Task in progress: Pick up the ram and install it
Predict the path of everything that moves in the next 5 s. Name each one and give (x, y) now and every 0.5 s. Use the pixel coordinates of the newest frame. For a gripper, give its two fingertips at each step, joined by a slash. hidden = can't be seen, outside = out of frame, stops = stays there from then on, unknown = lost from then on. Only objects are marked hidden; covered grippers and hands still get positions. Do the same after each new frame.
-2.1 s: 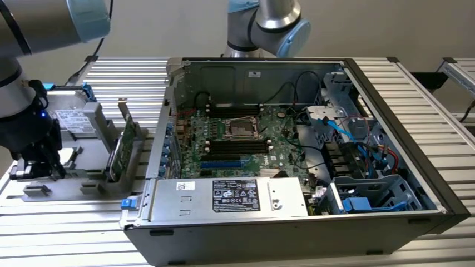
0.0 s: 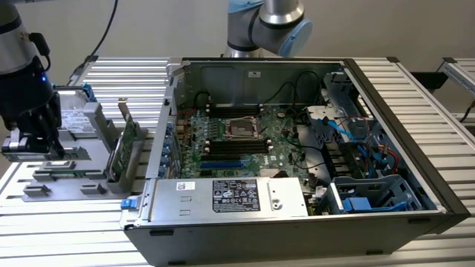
green RAM stick: (46, 154) (49, 150) (52, 146) (55, 141) (59, 137) (67, 135) (76, 132) (84, 128) (91, 123) (98, 119) (108, 113)
gripper: (56, 154)/(55, 156) (56, 150)/(55, 152) (59, 147)/(58, 149) (64, 142)/(63, 144) (70, 137)/(69, 138) (78, 133)/(77, 134) (87, 130)/(86, 132) (93, 125)/(92, 127) (101, 120)/(101, 122) (110, 116)/(110, 117) (120, 112)/(120, 114)

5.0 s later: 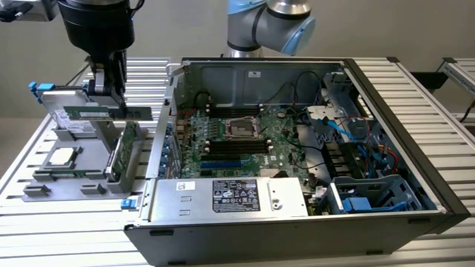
green RAM stick: (108, 113) (118, 110) (129, 106) (139, 102) (149, 101) (164, 100) (180, 99) (193, 99) (206, 99) (215, 100) (220, 100)
gripper: (120, 112)/(120, 114) (130, 109)/(130, 110) (140, 105)/(140, 107) (151, 102)/(151, 103) (163, 100)/(163, 101) (177, 99)/(177, 101) (191, 98)/(191, 100) (205, 98)/(205, 99) (216, 99)/(216, 100) (224, 100)/(225, 101) (229, 100)/(230, 102)

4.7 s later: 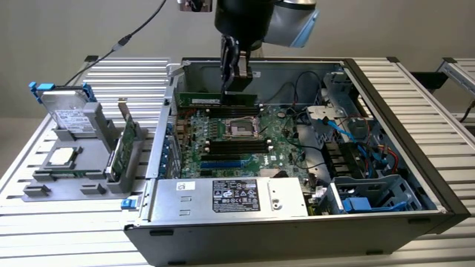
green RAM stick: (218, 100) (222, 101) (226, 101) (229, 101) (233, 101) (235, 100) (239, 99) (242, 98) stops
gripper: (227, 100)/(227, 101) (231, 101)/(231, 102) (234, 101)/(235, 102) (237, 101)/(238, 102) (240, 100)/(240, 102) (243, 100)/(243, 101) (246, 99)/(246, 100) (249, 98)/(250, 100) stops

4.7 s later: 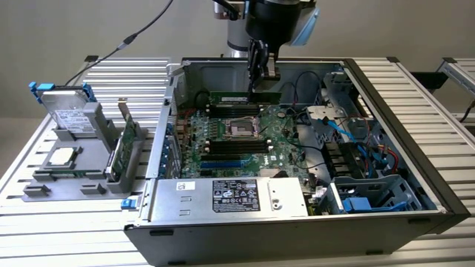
green RAM stick: (246, 98) (246, 98) (246, 98) (246, 98) (245, 102) (244, 108) (244, 112) (243, 115) (242, 118) (241, 121) (241, 124)
gripper: (253, 98)/(253, 99) (253, 98)/(253, 99) (253, 98)/(253, 99) (253, 98)/(253, 99) (253, 99)/(253, 100) (251, 108)/(251, 110) (250, 112)/(250, 113) (249, 115)/(250, 116) (249, 118)/(249, 120) (248, 121)/(249, 123) (248, 124)/(248, 126)

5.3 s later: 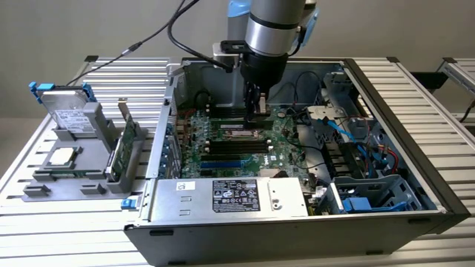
green RAM stick: (241, 125) (240, 129) (240, 132) (240, 135) (239, 137) (239, 138) (239, 139) stops
gripper: (248, 126)/(248, 127) (246, 129)/(246, 130) (246, 132)/(246, 133) (245, 134)/(246, 135) (245, 137)/(245, 138) (245, 138)/(245, 139) stops

